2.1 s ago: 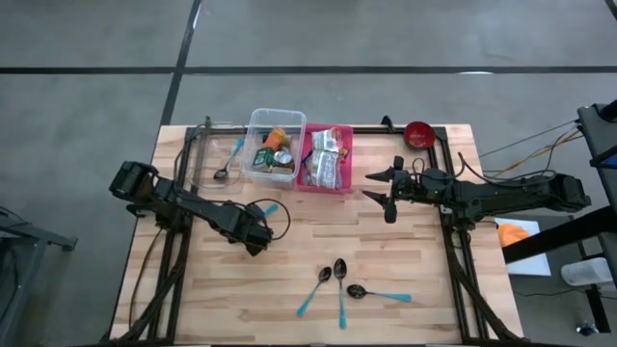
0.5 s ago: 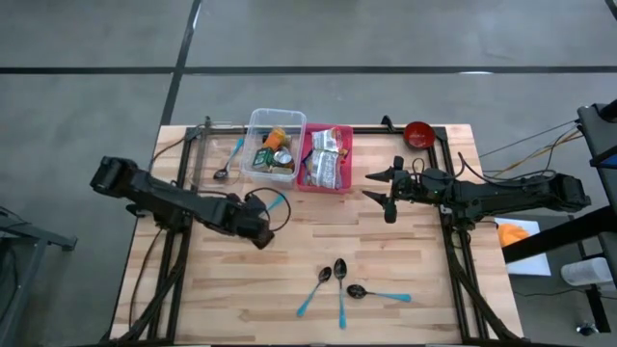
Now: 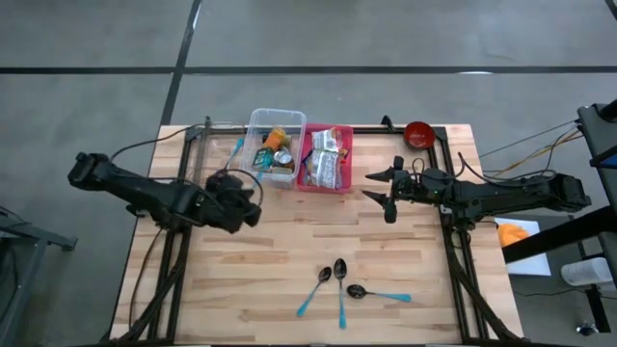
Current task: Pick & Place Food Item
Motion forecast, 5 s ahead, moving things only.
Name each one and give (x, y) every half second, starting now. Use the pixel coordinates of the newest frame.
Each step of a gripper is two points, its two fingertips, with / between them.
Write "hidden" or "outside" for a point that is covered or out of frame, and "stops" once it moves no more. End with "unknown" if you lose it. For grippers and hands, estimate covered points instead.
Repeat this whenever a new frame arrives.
blue-handled spoon: (256, 181) (221, 149) (209, 139) (214, 142) (220, 145) (218, 144) (215, 147) (217, 152) (219, 156) (221, 158) (222, 161)
robot's left gripper: (253, 190)/(254, 190) (223, 155)/(223, 155) (210, 147)/(210, 147) (213, 147)/(213, 147) (217, 153)/(218, 153) (217, 149)/(217, 149) (214, 152)/(214, 152) (218, 158)/(218, 158) (220, 166)/(223, 165) (218, 167)/(227, 165) (219, 165)/(227, 163)

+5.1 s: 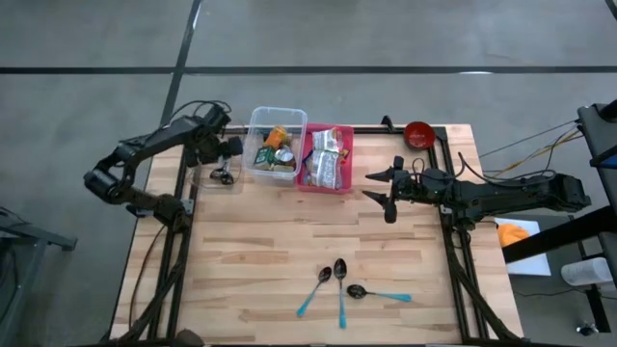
robot's left gripper: (218, 161)/(227, 159) (216, 147)/(224, 146) (244, 174)/(252, 177) (273, 214)/(280, 220) (306, 234)/(310, 241) (321, 254)/(324, 262) (330, 265)/(331, 273) (327, 271)/(327, 279) (327, 280)/(327, 284) (327, 278)/(327, 280) (327, 277)/(327, 277)

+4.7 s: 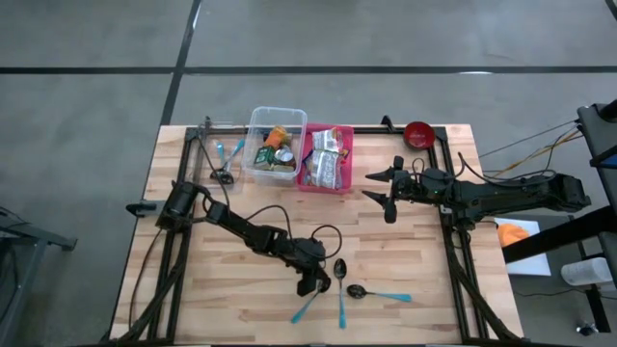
blue-handled spoon: (312, 299) (312, 298) (303, 289) (286, 283) (269, 269) (253, 256) (246, 252) (250, 254) (254, 256) stops
robot's left gripper: (327, 278)/(327, 279) (326, 277)/(326, 277) (315, 270)/(315, 270) (295, 265)/(295, 265) (267, 251)/(267, 251) (240, 240)/(240, 240) (237, 240)/(237, 240) (238, 241)/(238, 241) (239, 246)/(239, 246) (240, 246)/(240, 246) (251, 251)/(252, 251)

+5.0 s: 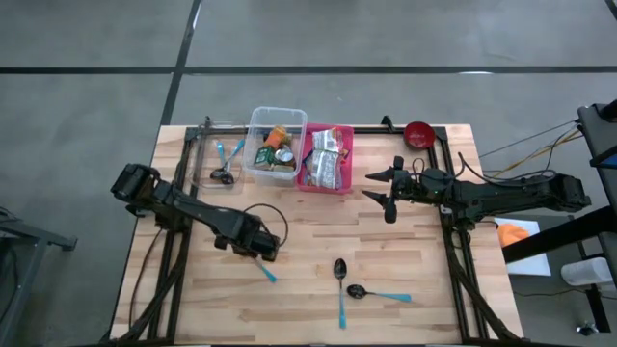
blue-handled spoon: (255, 259) (255, 259) (255, 259) (255, 259) (255, 259) (253, 261) (253, 263) (260, 257) (258, 222) (246, 195) (231, 171)
robot's left gripper: (251, 251)/(252, 251) (256, 259)/(259, 270) (255, 257)/(253, 269) (258, 254)/(254, 265) (256, 255)/(252, 266) (255, 258)/(253, 263) (255, 260)/(255, 261) (262, 257)/(261, 257) (266, 222)/(266, 222) (262, 191)/(262, 191) (245, 173)/(246, 174)

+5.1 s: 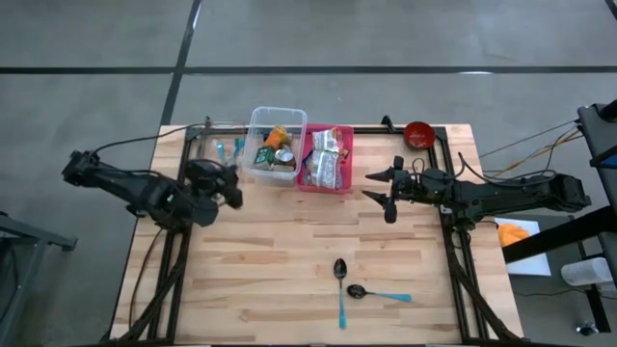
blue-handled spoon: (228, 167) (213, 144) (215, 147) (221, 154) stops
robot's left gripper: (237, 165)/(237, 166) (212, 147)/(213, 147) (217, 152)/(217, 152) (222, 162)/(223, 162) (222, 166)/(224, 166) (221, 164)/(227, 164) (220, 154)/(226, 154) (229, 149)/(234, 150) (261, 169)/(265, 173) (292, 204)/(295, 209) (309, 233)/(311, 239)

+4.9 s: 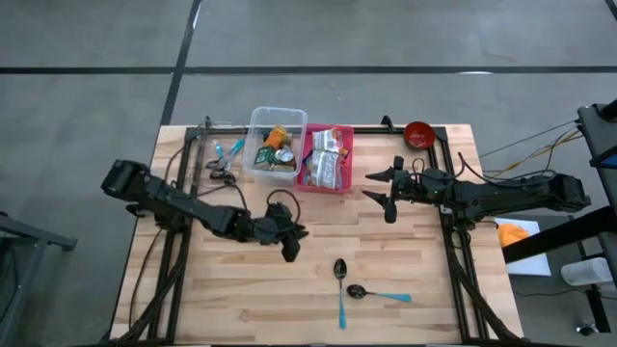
robot's left gripper: (305, 228)/(308, 233) (324, 249)/(326, 255) (334, 265)/(336, 271) (336, 264)/(338, 270) (338, 258)/(340, 264) (338, 258)/(341, 269) (339, 260)/(342, 272) (342, 264)/(344, 276) (343, 267)/(344, 273) stops

